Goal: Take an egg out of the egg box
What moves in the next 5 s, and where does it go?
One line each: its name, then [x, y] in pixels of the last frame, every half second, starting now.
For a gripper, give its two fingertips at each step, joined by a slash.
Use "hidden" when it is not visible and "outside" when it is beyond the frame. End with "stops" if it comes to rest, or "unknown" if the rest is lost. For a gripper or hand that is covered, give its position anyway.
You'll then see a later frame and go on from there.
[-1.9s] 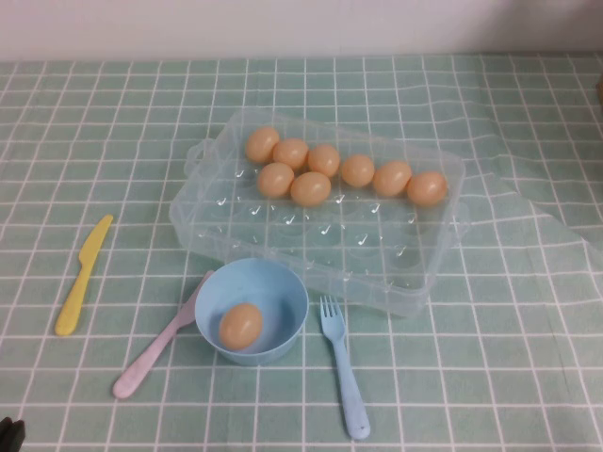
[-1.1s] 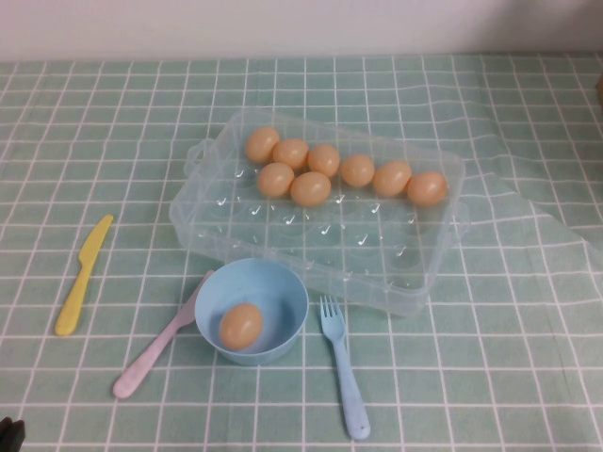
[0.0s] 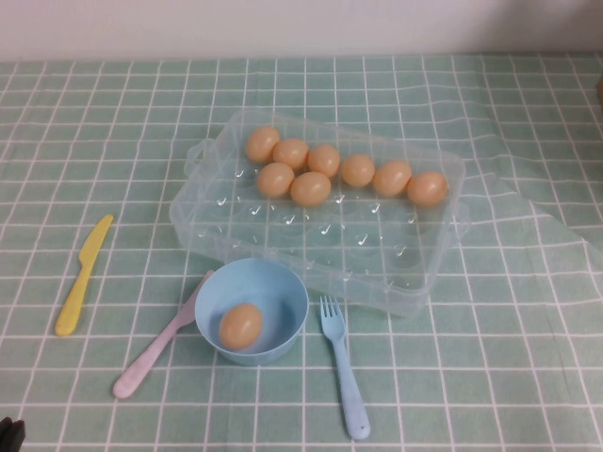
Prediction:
robot's right gripper: outside outside outside [578, 310]/[578, 310] [444, 229]/[445, 228] [400, 200]/[419, 169] [411, 195]/[430, 161] [409, 195]/[427, 161] [415, 211]/[432, 178] [420, 211]/[438, 179] [413, 194]/[431, 162]

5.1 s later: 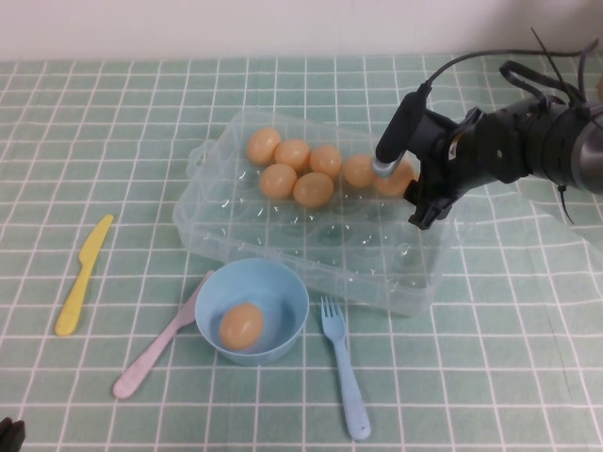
brown egg: hidden [430, 188] [430, 188] [430, 188] [424, 186] [422, 186] [420, 185] stops
robot's right gripper: [415, 194]/[433, 162] [417, 203]/[435, 171] [419, 204]/[437, 174] [420, 201]/[435, 174] [420, 192]/[430, 177] [412, 201]/[431, 173] [407, 197]/[428, 170] [408, 197]/[427, 172] [419, 190]/[421, 187] [413, 165]/[415, 162] [385, 174]/[424, 174]

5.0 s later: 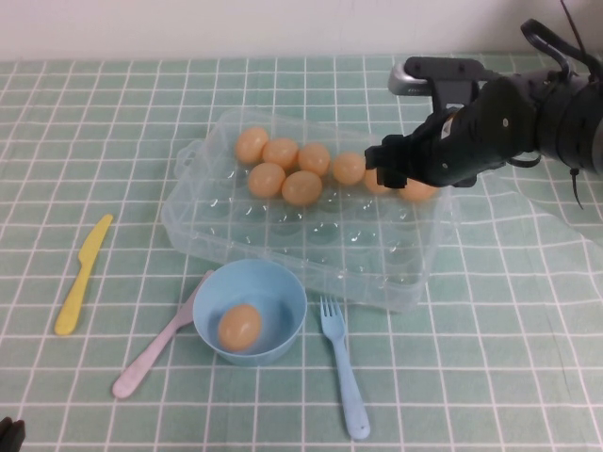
brown egg: [417, 184] [417, 185] [418, 185] [424, 186] [427, 186] [429, 185] [432, 182] [432, 182] hidden hidden hidden
clear plastic egg box: [311, 206] [311, 206] [311, 206] [317, 208] [319, 208] [321, 208] [326, 207] stops
robot's right gripper: [385, 174]/[424, 174] [394, 179]/[432, 181] [400, 173]/[438, 172] [402, 179]/[439, 178] [409, 173]/[445, 162] [418, 195]/[444, 170] [413, 197]/[444, 166] [418, 188]/[448, 155] [414, 195]/[444, 163] [409, 195]/[435, 171] [411, 196]/[433, 175]

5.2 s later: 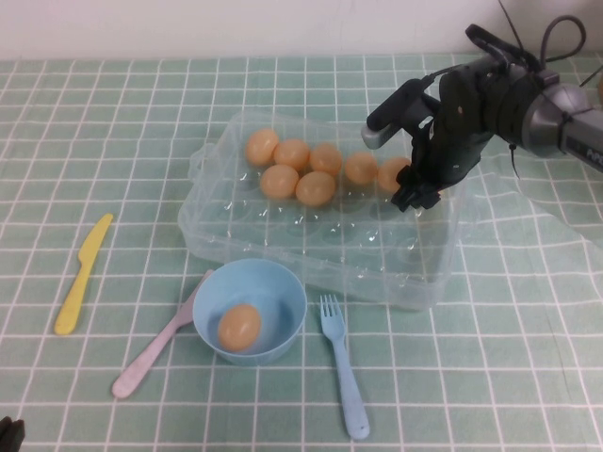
brown egg: hidden [425, 171] [353, 209] [289, 295] [278, 314] [276, 316] [258, 336] [265, 334] stops
brown egg: [239, 327] [239, 327] [239, 327] [239, 327] [236, 326] [231, 325] [223, 318] stops
robot's right gripper: [416, 199]/[439, 178] [405, 185]/[430, 165] [330, 218]/[364, 201] [260, 314]/[292, 291] [258, 321]/[288, 299] [261, 329]/[292, 306] [266, 314]/[296, 292] [341, 286]/[342, 286] [524, 403]/[524, 403] [546, 423]/[546, 423] outside

